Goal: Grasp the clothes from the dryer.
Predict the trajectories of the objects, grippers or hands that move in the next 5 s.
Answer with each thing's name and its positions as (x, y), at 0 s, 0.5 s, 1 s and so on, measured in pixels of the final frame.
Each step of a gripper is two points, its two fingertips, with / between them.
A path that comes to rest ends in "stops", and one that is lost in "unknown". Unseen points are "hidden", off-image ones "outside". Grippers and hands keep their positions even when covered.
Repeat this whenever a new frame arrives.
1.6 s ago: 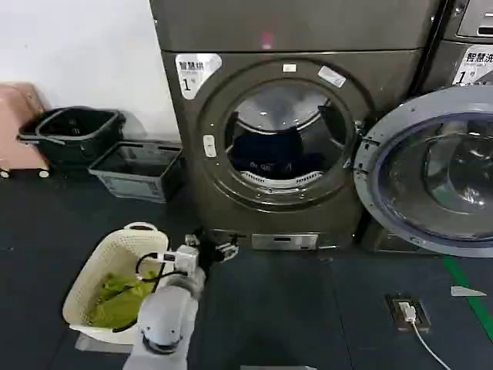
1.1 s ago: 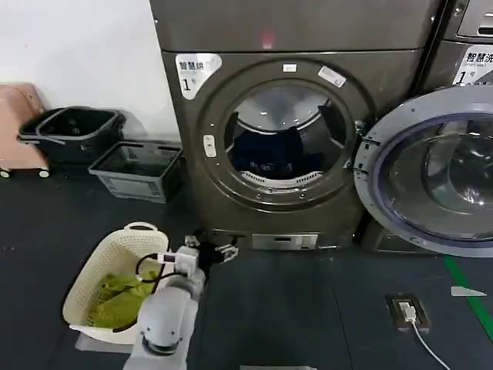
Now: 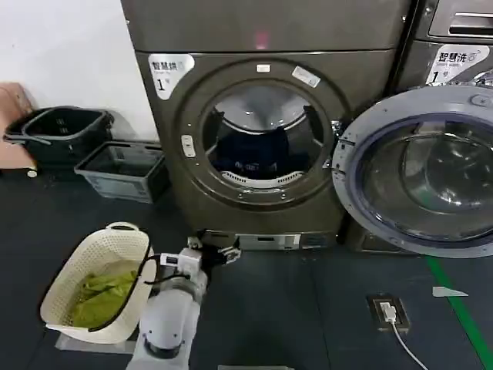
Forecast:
dark blue clothes: (255, 154) (246, 155) (236, 155) (227, 156) (220, 156) (215, 156) (213, 161) (215, 166) (211, 173) (211, 181) (210, 190)
robot's left gripper: (208, 235)/(234, 241) (208, 235)/(234, 241) (208, 235)/(234, 241) (208, 236)/(235, 242) (209, 237)/(235, 243) (207, 236)/(234, 242) (206, 236)/(233, 242) (204, 237)/(231, 242) (199, 236)/(227, 241) (197, 235)/(225, 239) (197, 234)/(224, 237)

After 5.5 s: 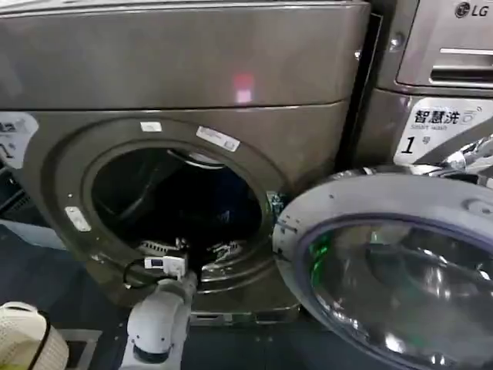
dark blue clothes: (206, 203) (206, 220) (206, 227) (206, 233) (206, 236) stops
robot's left gripper: (195, 234)/(222, 237) (195, 235)/(222, 238) (196, 231)/(222, 234) (197, 214)/(222, 216) (196, 202)/(219, 204) (193, 184)/(214, 190) (205, 174)/(216, 194) (209, 187)/(209, 208) (212, 201)/(210, 223) (212, 212)/(211, 232) (216, 228)/(216, 248)

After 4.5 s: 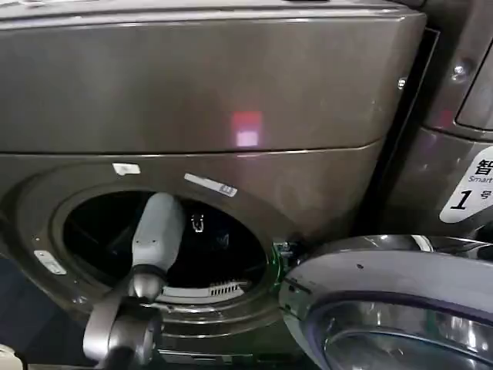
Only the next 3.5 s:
robot's left gripper: (212, 212)/(211, 232) (216, 228)/(216, 248) (217, 243)/(217, 243) (220, 246)/(220, 246) (224, 245)/(224, 245) (241, 193)/(241, 193) (230, 154)/(230, 154) (222, 156)/(222, 156)

